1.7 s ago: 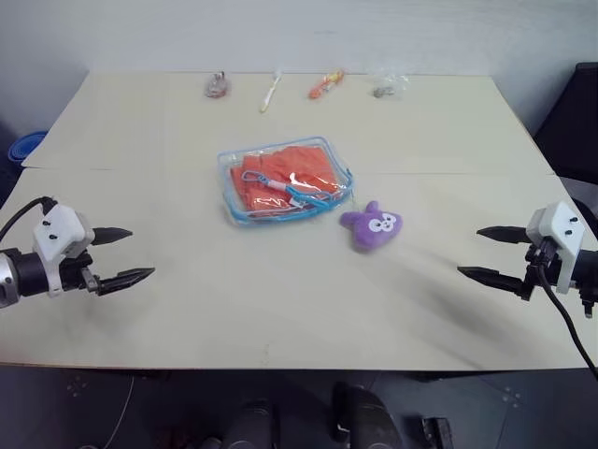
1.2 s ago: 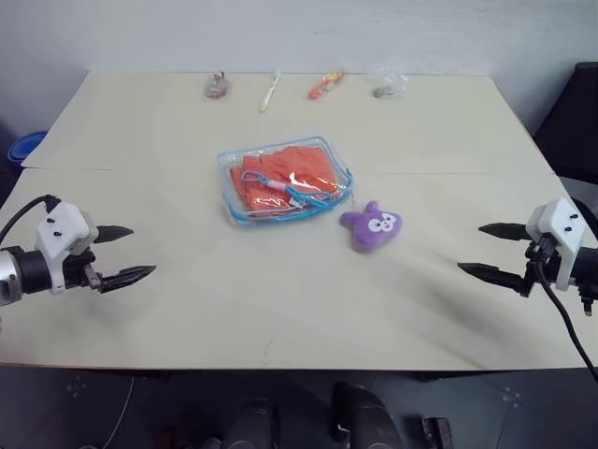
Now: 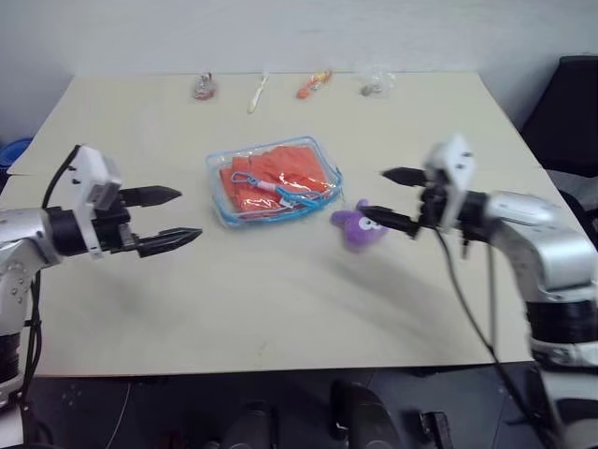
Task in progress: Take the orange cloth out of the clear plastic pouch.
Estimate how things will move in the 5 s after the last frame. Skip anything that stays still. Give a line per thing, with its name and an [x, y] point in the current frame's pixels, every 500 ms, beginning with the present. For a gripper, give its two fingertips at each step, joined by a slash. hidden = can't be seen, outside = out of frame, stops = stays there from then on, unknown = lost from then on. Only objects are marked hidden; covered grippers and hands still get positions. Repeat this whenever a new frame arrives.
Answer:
clear plastic pouch with blue trim: [274, 182] [273, 182] [271, 182] [280, 181] [282, 181] [285, 181] [299, 178] [297, 176] [293, 186] [287, 219] [285, 213]
orange cloth: [274, 180] [273, 179] [271, 179] [279, 179] [282, 179] [284, 179] [298, 176] [296, 174] [294, 184] [288, 218] [284, 211]
blue cord strap with pink band: [278, 192] [280, 190] [283, 189] [350, 196] [428, 227] [505, 258] [536, 272] [532, 270] stops
purple plush toy: [362, 225] [361, 225] [360, 224] [370, 225] [372, 226] [373, 226] [386, 228] [383, 227] [383, 232] [390, 246] [389, 245]
left gripper: [182, 194]/[203, 231] [199, 191]/[218, 229] [215, 187]/[234, 227] [241, 188]/[258, 230] [241, 191]/[253, 233] [241, 194]/[249, 237] [263, 195]/[268, 233] [263, 197]/[267, 218] [257, 210]/[259, 216] [240, 242]/[238, 248] [242, 239]/[241, 245]
right gripper: [381, 173]/[357, 209] [352, 180]/[339, 203] [322, 187]/[320, 197] [369, 175]/[367, 187] [415, 179]/[401, 209] [462, 183]/[435, 230] [372, 213]/[362, 271] [377, 216]/[364, 271] [384, 220]/[371, 273] [400, 231]/[389, 284] [406, 236]/[394, 288]

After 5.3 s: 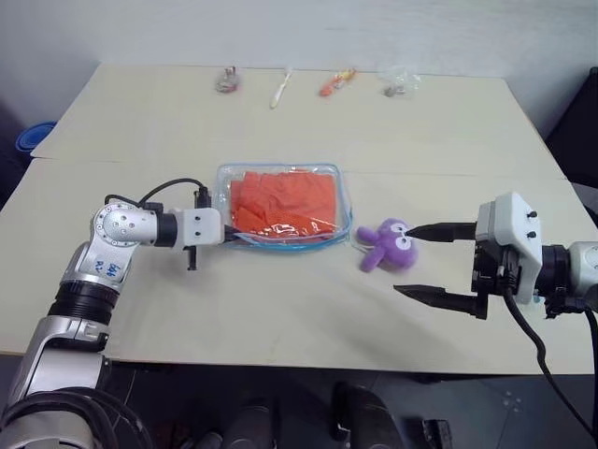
clear plastic pouch with blue trim: [284, 208] [282, 208] [276, 209] [275, 209] [272, 210] [269, 211] [270, 211] [269, 211] [271, 211] [275, 210] [277, 210]
blue cord strap with pink band: [531, 268] hidden [520, 262] [520, 262] [518, 262] [516, 261] [519, 263] hidden [519, 262] hidden hidden
purple plush toy: [389, 245] [387, 244] [385, 240] [378, 245] [357, 262] [334, 274] [337, 275] [338, 277] stops
left gripper: [240, 232]/[239, 238] [221, 226]/[221, 256] [248, 215]/[244, 255] [255, 213]/[250, 255] [256, 212]/[253, 253] [259, 212]/[257, 252] [262, 228]/[259, 269] [269, 253]/[263, 293] [276, 261]/[270, 302] [278, 241]/[275, 282] [278, 224]/[278, 264]
right gripper: [405, 234]/[393, 286] [411, 223]/[393, 269] [398, 227]/[380, 260] [392, 244]/[386, 258] [371, 262]/[366, 274] [345, 272]/[335, 290] [357, 254]/[341, 290] [355, 219]/[346, 261] [347, 194]/[342, 233] [377, 200]/[367, 233] [393, 227]/[381, 257]

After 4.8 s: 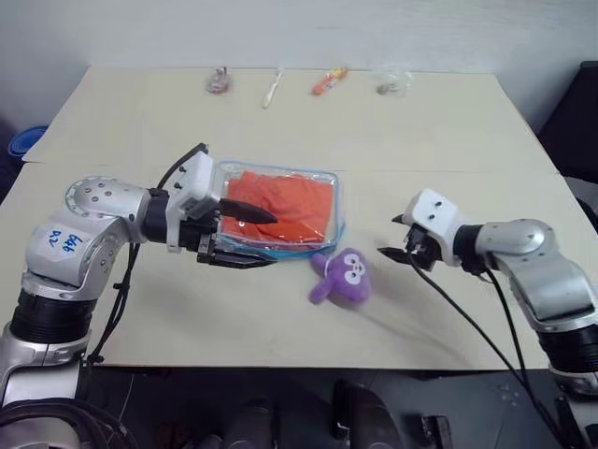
purple plush toy: [342, 277] [336, 284] [336, 284] [329, 282] [324, 288] [318, 297] [313, 305] stops
left gripper: [278, 221]/[278, 261] [279, 228]/[278, 268] [288, 223]/[285, 264] [292, 225]/[287, 266] [290, 236]/[283, 276] [287, 248]/[278, 288] [284, 261]/[273, 300] [283, 260]/[272, 300] [284, 259]/[273, 299] [285, 258]/[274, 298] [299, 272]/[287, 310]
right gripper: [392, 220]/[377, 249] [396, 238]/[387, 270] [366, 272]/[358, 310] [348, 285]/[345, 298] [341, 281]/[337, 292] [338, 273]/[331, 287] [335, 265]/[324, 282] [325, 243]/[320, 265] [321, 230]/[321, 256] [319, 244]/[320, 262] [310, 251]/[313, 256]

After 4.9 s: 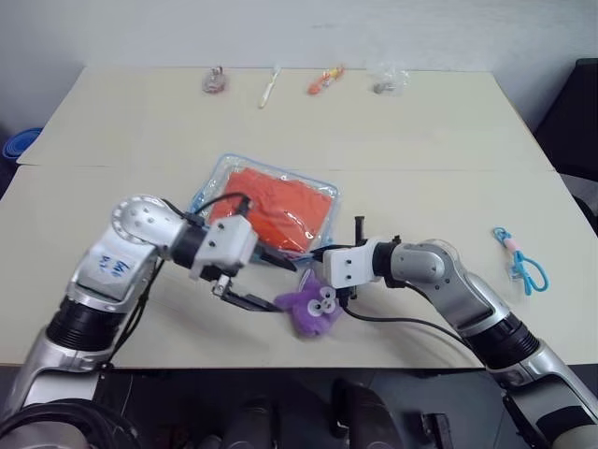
clear plastic pouch with blue trim: [266, 210] [267, 210] [268, 210] [273, 212] [287, 216] [300, 220] [307, 223] [311, 224] [317, 224] stops
orange cloth: [272, 210] [272, 210] [273, 210] [278, 212] [289, 216] [301, 220] [308, 224] [313, 224] [320, 224] stops
purple plush toy: [311, 304] [314, 302] [317, 300] [302, 294] [261, 282] [220, 270] [208, 271] [211, 276] [216, 274] stops
left gripper: [297, 269]/[285, 311] [305, 282]/[296, 309] [312, 295]/[307, 307] [296, 294]/[292, 301] [249, 280]/[246, 288] [202, 266]/[199, 274] [184, 262]/[180, 279] [183, 249]/[179, 283] [209, 193]/[207, 245] [279, 220]/[265, 261] [276, 223]/[270, 246]
right gripper: [310, 251]/[313, 256] [311, 251]/[314, 257] [312, 252]/[315, 258] [320, 253]/[323, 258] [339, 253]/[342, 258] [358, 253]/[361, 258] [368, 251]/[371, 261] [377, 239]/[377, 262] [394, 220]/[380, 271] [379, 237]/[358, 289] [385, 237]/[360, 285]

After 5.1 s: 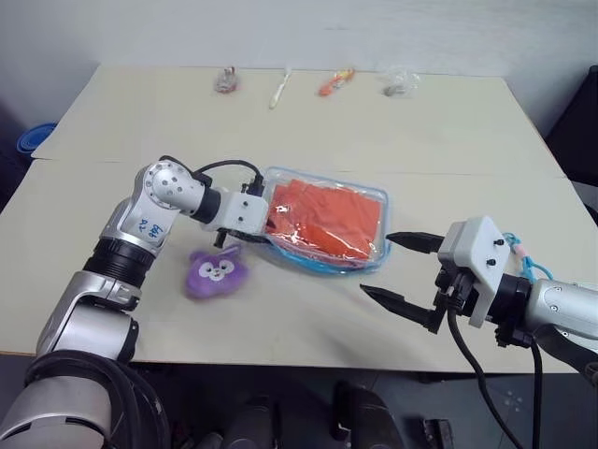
clear plastic pouch with blue trim: [322, 222] [330, 224] [334, 223] [335, 222] [335, 223] [333, 222] [325, 217] [317, 211] [313, 208] [309, 207] [307, 207]
orange cloth: [324, 221] [330, 226] [333, 224] [333, 223] [333, 223] [331, 222] [324, 216] [316, 211] [314, 209] stops
purple plush toy: [216, 272] [220, 270] [222, 270] [223, 270] [224, 270] [224, 270] stops
left gripper: [275, 226]/[271, 241] [286, 233]/[287, 241] [291, 232]/[292, 238] stops
right gripper: [385, 237]/[360, 285] [374, 257]/[351, 297] [361, 254]/[351, 272] [354, 250]/[347, 261] [357, 250]/[347, 266] [362, 244]/[347, 265] [357, 231]/[340, 257] [351, 217]/[333, 249] [345, 213]/[327, 246] [334, 209]/[320, 242] [324, 217]/[318, 238]

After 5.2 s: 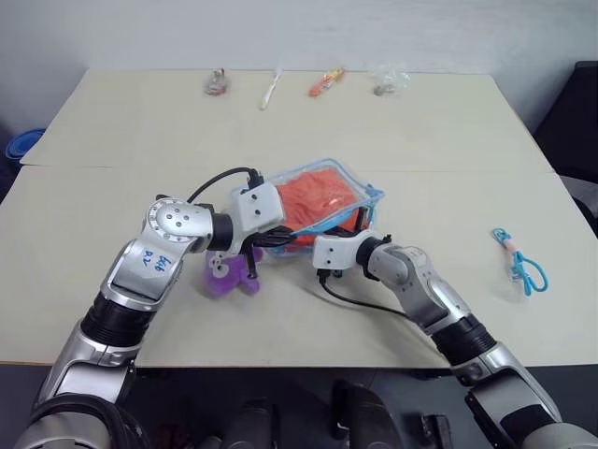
clear plastic pouch with blue trim: [308, 207] [325, 205] [331, 203] [341, 201] [353, 199] [344, 200] [342, 202] stops
orange cloth: [312, 209] [325, 218] [344, 236] [374, 247] [402, 250] [406, 244] [458, 215] [506, 195] [511, 216] [516, 237] [517, 251]
blue cord strap with pink band: [520, 262] [522, 263] [522, 263] [525, 264] [527, 266] hidden hidden [530, 268] [522, 274] [514, 281] [509, 286]
purple plush toy: [229, 270] [230, 269] [233, 268] [248, 262] [268, 254] stops
left gripper: [295, 232]/[296, 239] [291, 222]/[292, 227] [293, 218]/[295, 223] [292, 207]/[298, 224] [289, 194]/[301, 228] [305, 192]/[317, 234] [319, 191]/[324, 238] [341, 181]/[338, 236] [355, 183]/[352, 238] [370, 185]/[365, 241] [373, 185]/[366, 241]
right gripper: [322, 228]/[320, 236] [327, 238]/[326, 244] [352, 244]/[353, 250] [388, 231]/[390, 237] [417, 218]/[420, 225] [439, 208]/[441, 217] [492, 184]/[491, 192] [537, 171]/[534, 179] [542, 201]/[525, 217] [547, 230]/[517, 256] [557, 254]/[514, 280]

